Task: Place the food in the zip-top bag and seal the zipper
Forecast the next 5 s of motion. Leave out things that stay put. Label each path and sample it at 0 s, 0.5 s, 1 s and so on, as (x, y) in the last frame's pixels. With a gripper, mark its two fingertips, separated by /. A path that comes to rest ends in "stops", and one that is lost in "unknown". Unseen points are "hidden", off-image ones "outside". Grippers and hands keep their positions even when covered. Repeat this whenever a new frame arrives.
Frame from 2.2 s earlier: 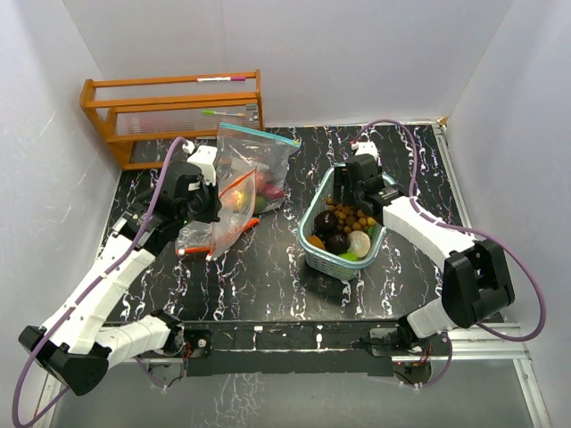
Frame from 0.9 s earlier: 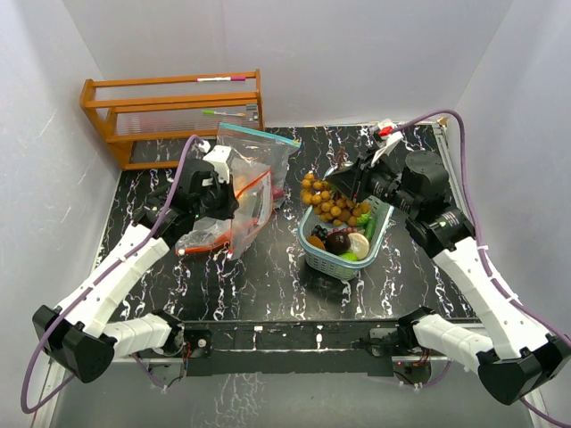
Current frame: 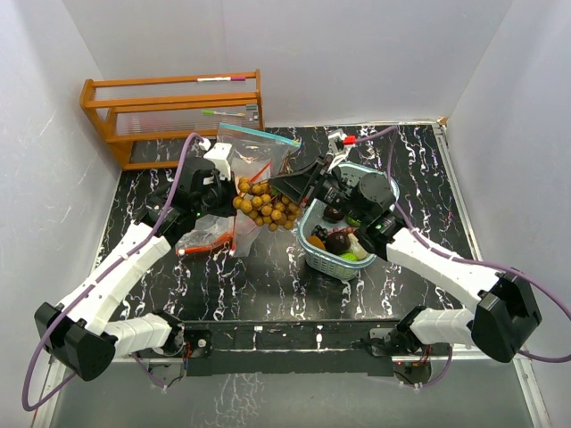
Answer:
clear zip bag with orange zipper: (250, 210) (251, 208) (248, 209) (241, 211) (245, 215) (245, 219) (244, 221) (251, 214) (255, 207) (252, 201) (251, 206)
bunch of small yellow-brown longans: (267, 204) (268, 207) (274, 213) (266, 205) (267, 202) (257, 217) (249, 233) (255, 222) (256, 214) (255, 211) (254, 217)
robot's left gripper: (239, 200)/(240, 201) (237, 199)/(238, 199) (236, 198)/(237, 198) (245, 196)/(246, 196) (255, 201)/(256, 201) (258, 202)/(258, 202) (251, 194)/(252, 194) (248, 182)/(249, 182) (243, 181)/(244, 181) (226, 197)/(227, 197) (227, 178)/(229, 178)
robot's right gripper: (269, 178)/(270, 177) (265, 181)/(267, 181) (277, 192)/(280, 192) (262, 175)/(265, 176) (266, 173)/(268, 174) (258, 187)/(264, 188) (270, 198)/(294, 196) (289, 206)/(313, 207) (284, 214)/(287, 214) (266, 169)/(268, 169) (267, 205)/(269, 205)

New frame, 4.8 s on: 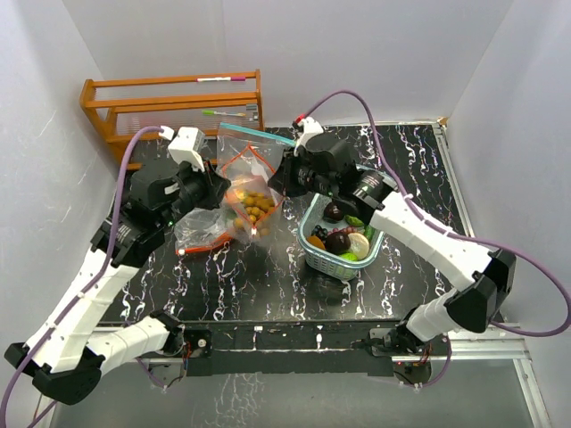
clear zip bag with orange zipper: (251, 197) (250, 224) (250, 245) (250, 243) (251, 242) (240, 241) (246, 242) stops
bunch of small yellow-brown longans: (254, 210) (254, 233) (253, 251) (252, 251) (252, 251) (240, 249) (247, 252) stops
dark purple round fruit: (337, 243) (337, 243) (337, 243) (337, 243) (337, 243) (334, 243) (333, 216) (311, 216) (268, 227) (258, 241) (263, 251)
robot's left gripper: (228, 181)/(229, 181) (232, 204)/(233, 204) (234, 225)/(235, 225) (227, 206)/(228, 207) (232, 215)/(233, 215) (231, 216)/(232, 216) (232, 217)/(233, 217) (240, 218)/(241, 218) (246, 215)/(247, 215) (243, 216)/(244, 216) (241, 216)/(242, 216)
robot's right gripper: (267, 184)/(269, 183) (264, 233)/(267, 233) (275, 219)/(307, 215) (322, 211)/(356, 214) (325, 234)/(357, 236) (324, 237)/(345, 238) (331, 215)/(352, 216) (307, 189)/(326, 187) (250, 226)/(266, 219) (238, 231)/(258, 223) (251, 223)/(280, 214)

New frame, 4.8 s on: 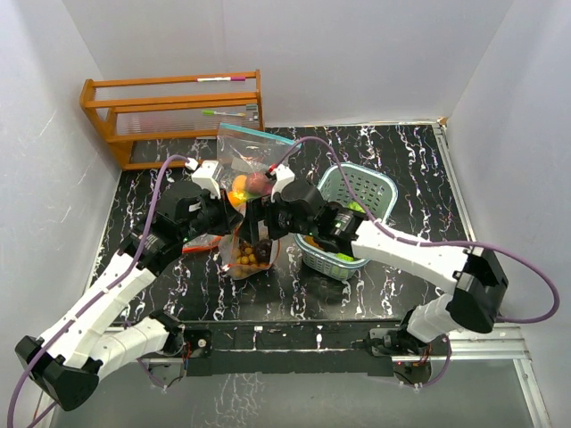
brownish-orange round fruit: (312, 243) (312, 243) (312, 243) hidden hidden hidden (312, 195) (274, 220) (253, 236) (250, 240) (249, 241)
robot's right gripper: (238, 231)/(265, 221) (301, 210)/(336, 211) (312, 230)/(343, 233) (304, 245)/(329, 246) (311, 242)/(326, 243) (327, 224)/(343, 225) (309, 192)/(324, 191) (254, 228)/(267, 224) (246, 226)/(270, 219) (312, 194)/(342, 197) (329, 215)/(357, 219)

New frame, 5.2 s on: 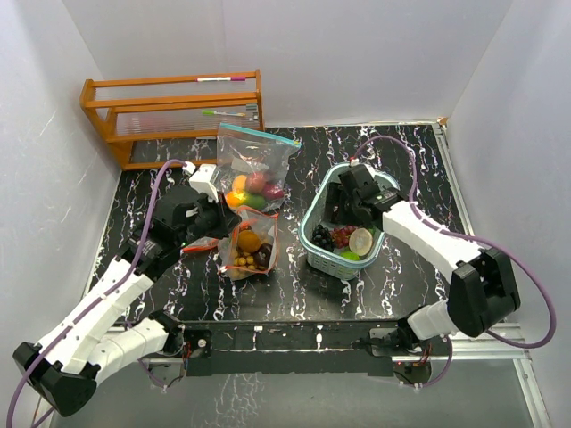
light blue plastic basket: (349, 221) (349, 221) (349, 221) (349, 221) (349, 221) (349, 219) (349, 216) (349, 217) (349, 220) (348, 224) (340, 242)
black grape bunch: (322, 238) (322, 238) (322, 238) (322, 238) (322, 238) (323, 236) (324, 233) (323, 234) (322, 236) (322, 244) (314, 263)
red grape bunch: (343, 235) (343, 235) (343, 235) (343, 235) (343, 235) (343, 233) (343, 230) (342, 232) (340, 236) (338, 242) (331, 259)
mushroom with cream underside: (360, 242) (360, 242) (360, 242) (360, 242) (360, 242) (360, 239) (360, 235) hidden hidden (358, 245) (350, 265)
bright green lime: (350, 257) (350, 257) (350, 257) (350, 257) (350, 257) (351, 254) (352, 251) (352, 252) (352, 256) (349, 261) (341, 282)
robot's right gripper: (326, 218)/(353, 222) (328, 219)/(352, 226) (326, 217)/(347, 224) (333, 212)/(340, 214) (332, 195)/(357, 198) (333, 202)/(361, 207) (340, 197)/(354, 200) (345, 226)/(350, 226) (332, 247)/(343, 248) (321, 230)/(348, 229) (308, 280)/(334, 277)

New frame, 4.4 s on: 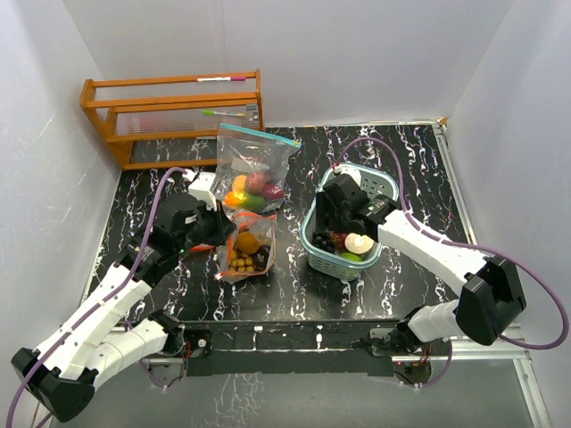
light blue plastic basket: (349, 221) (341, 240) (335, 256) (335, 256) (335, 256) (335, 256) (335, 256) (333, 252) (331, 246) stops
black grape bunch: (323, 242) (315, 261) (309, 277) (309, 277) (309, 277) (309, 277) (309, 277) (308, 274) stops
red grape bunch: (339, 239) (332, 257) (327, 272) (327, 271) (327, 270) (327, 269) (327, 268) (327, 267) stops
mushroom with cream underside: (359, 243) (352, 262) (345, 279) (346, 278) (347, 277) (347, 277) (347, 276) (346, 272) (345, 267) stops
bright green lime: (351, 258) (343, 279) (335, 297) (335, 297) (335, 297) (335, 297) (335, 297) (336, 292) (337, 286) stops
robot's right gripper: (320, 226)/(348, 225) (312, 272)/(337, 269) (314, 260)/(343, 261) (304, 252)/(333, 258) (318, 256)/(327, 259) (323, 233)/(327, 234) (311, 245)/(339, 246) (305, 245)/(329, 245) (315, 251)/(324, 250) (315, 225)/(318, 225) (306, 251)/(331, 246)

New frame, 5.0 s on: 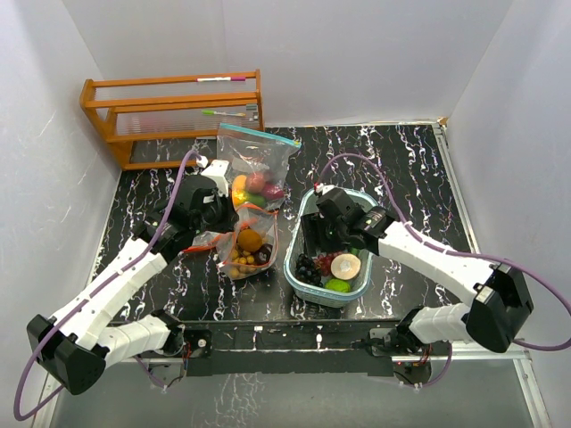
light blue plastic basket: (331, 246) (331, 243) (330, 240) (336, 234) stops
black grape bunch: (308, 270) (306, 267) (306, 262) (316, 227) (326, 219) (319, 235) (316, 253) (315, 260) stops
red grape bunch: (327, 263) hidden hidden (320, 258) (321, 255) (322, 255) (325, 252) (327, 251) (328, 250) (328, 249) (331, 247)
mushroom with cream underside: (345, 266) (345, 263) (345, 260) (349, 251) (350, 252) (350, 253) (350, 253) (349, 252) (349, 251) (348, 250) (327, 220)
bright green lime: (337, 286) (337, 283) (338, 279) (345, 268) (340, 270) (341, 270) (344, 271) (346, 270) stops
long green pepper: (354, 254) hidden hidden hidden hidden hidden hidden hidden hidden (352, 243) (352, 242)
robot's right gripper: (306, 251)/(331, 245) (301, 271)/(325, 264) (310, 275)/(318, 273) (324, 234)/(330, 233) (335, 225)/(342, 224) (321, 243)/(327, 242) (322, 247)/(353, 242) (328, 244)/(359, 241) (337, 258)/(358, 256) (343, 250)/(350, 250) (331, 218)/(339, 217)

